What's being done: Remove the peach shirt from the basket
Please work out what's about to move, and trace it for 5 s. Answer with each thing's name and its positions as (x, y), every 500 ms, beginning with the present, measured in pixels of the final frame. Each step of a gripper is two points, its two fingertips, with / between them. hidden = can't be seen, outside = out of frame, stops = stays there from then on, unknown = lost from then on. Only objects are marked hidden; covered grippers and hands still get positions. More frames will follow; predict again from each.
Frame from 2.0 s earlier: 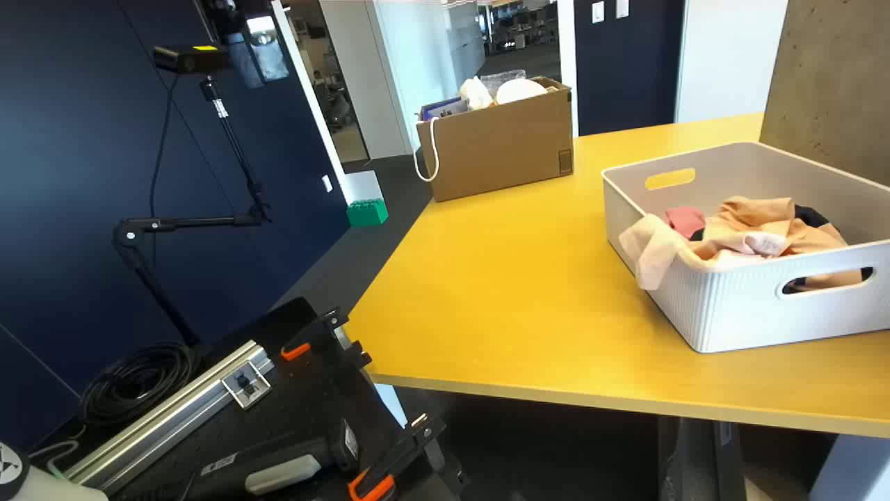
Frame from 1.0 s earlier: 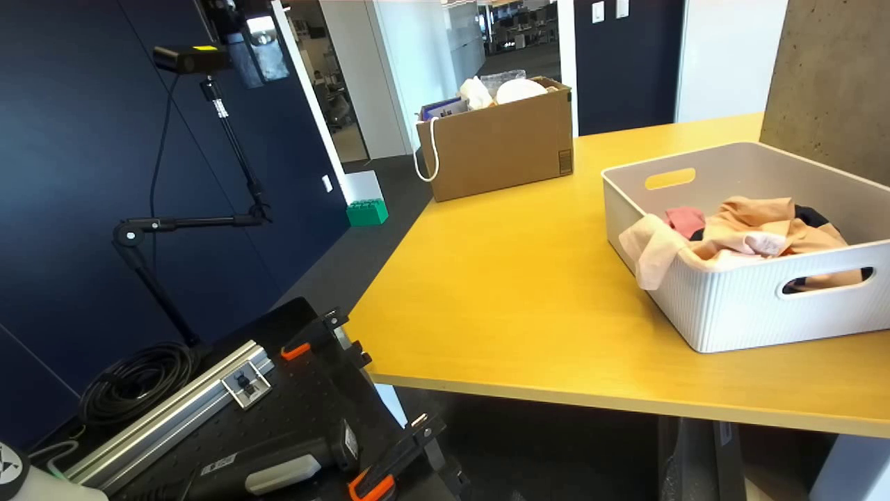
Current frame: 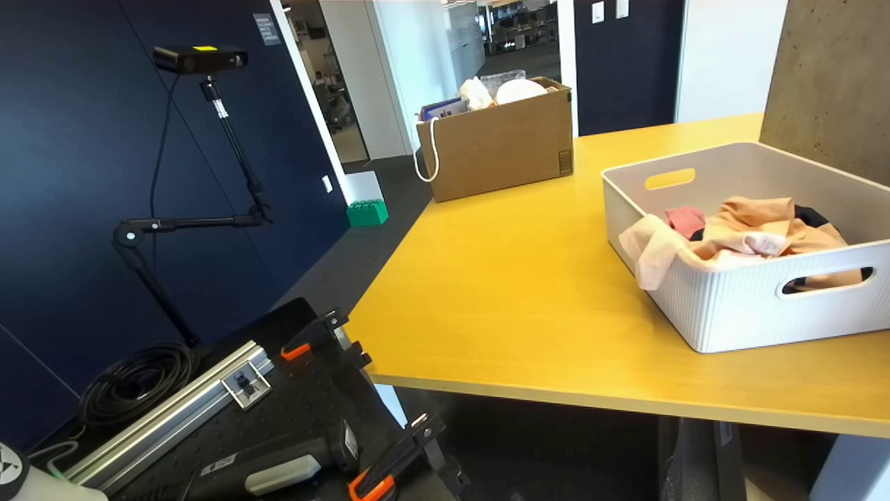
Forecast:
gripper: outside outside outside/(707, 37) (821, 120)/(701, 128) (799, 195)/(698, 189) (787, 216)/(692, 206) (803, 212)/(705, 206) (753, 245)/(672, 240) (783, 230)/(696, 236) (818, 252)/(723, 257) (811, 254)/(722, 263)

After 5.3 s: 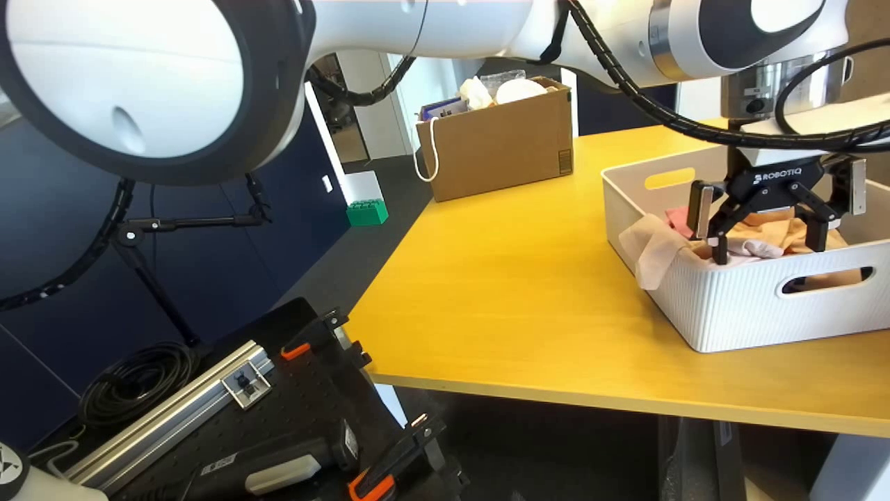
peach shirt: (737, 239) (737, 240) (737, 242) (754, 195) (771, 148) (655, 109) (527, 84) (436, 93) (405, 101) (378, 111) (419, 146)
gripper: (812, 251)/(724, 262) (786, 252)/(719, 263) (758, 269)/(737, 273) (798, 218)/(792, 220) (798, 6)/(792, 10) outside outside outside outside outside outside

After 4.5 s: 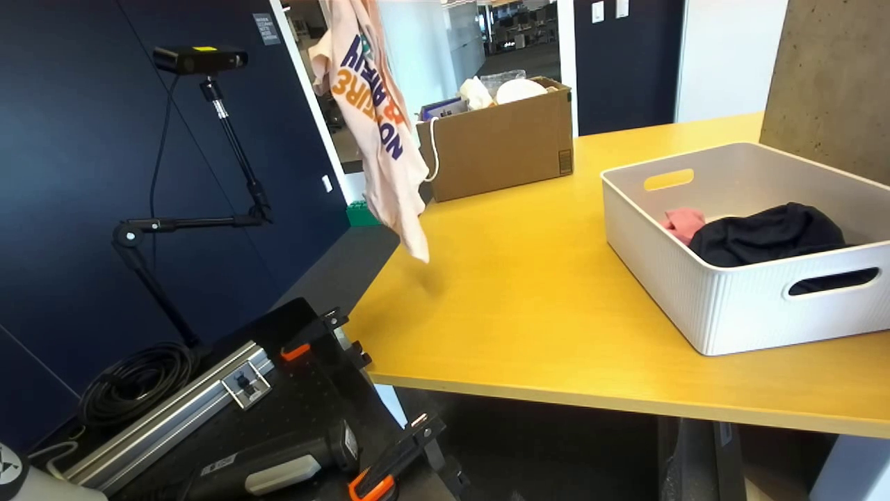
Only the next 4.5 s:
peach shirt: (375, 109) (416, 143) (454, 186) (487, 242) (521, 298) (540, 313) (551, 302) stops
gripper: outside outside (430, 62)/(427, 62) (502, 169)/(498, 169) (591, 276)/(586, 276) (624, 273)/(620, 274) (613, 229)/(609, 230) (595, 212)/(568, 224) (574, 208)/(531, 220) (562, 214)/(520, 221)

